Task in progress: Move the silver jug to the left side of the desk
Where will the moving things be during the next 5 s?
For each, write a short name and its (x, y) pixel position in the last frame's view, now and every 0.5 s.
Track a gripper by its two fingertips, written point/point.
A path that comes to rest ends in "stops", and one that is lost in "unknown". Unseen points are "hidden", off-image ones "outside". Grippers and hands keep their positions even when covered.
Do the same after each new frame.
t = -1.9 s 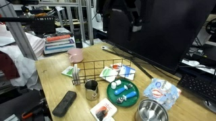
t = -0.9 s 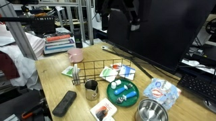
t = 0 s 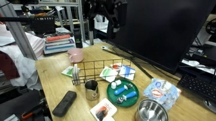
gripper: (113, 38)/(94, 32) (97, 64)/(80, 57) (97, 67)/(80, 60) (95, 67)/(78, 62) (85, 72)/(68, 68) (87, 71)/(69, 68) (89, 73)/(71, 73) (90, 75)/(73, 75) (95, 74)/(79, 78) (98, 77)/(82, 81) (98, 76)/(84, 80)

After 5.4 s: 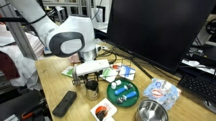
silver jug: (92, 90) (92, 91) (91, 89) (91, 72) (91, 55) (86, 45) (82, 41) (81, 43) (82, 46) (86, 53) (89, 57)
gripper: (97, 79)/(88, 82) (94, 80)/(92, 81) (92, 82)/(89, 82) (95, 78)/(92, 78) (94, 51)/(91, 52) (78, 35)/(76, 37) (77, 39)/(75, 40) (77, 39)/(75, 40) (76, 43)/(75, 44) (80, 50)/(79, 51) (83, 54)/(82, 55)

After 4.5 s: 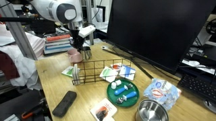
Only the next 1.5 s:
silver jug: (86, 53) (89, 57) (89, 59) (89, 61)
gripper: (80, 50)/(79, 51) (83, 55)/(82, 56) (86, 55)/(84, 57) (88, 45)/(82, 50)

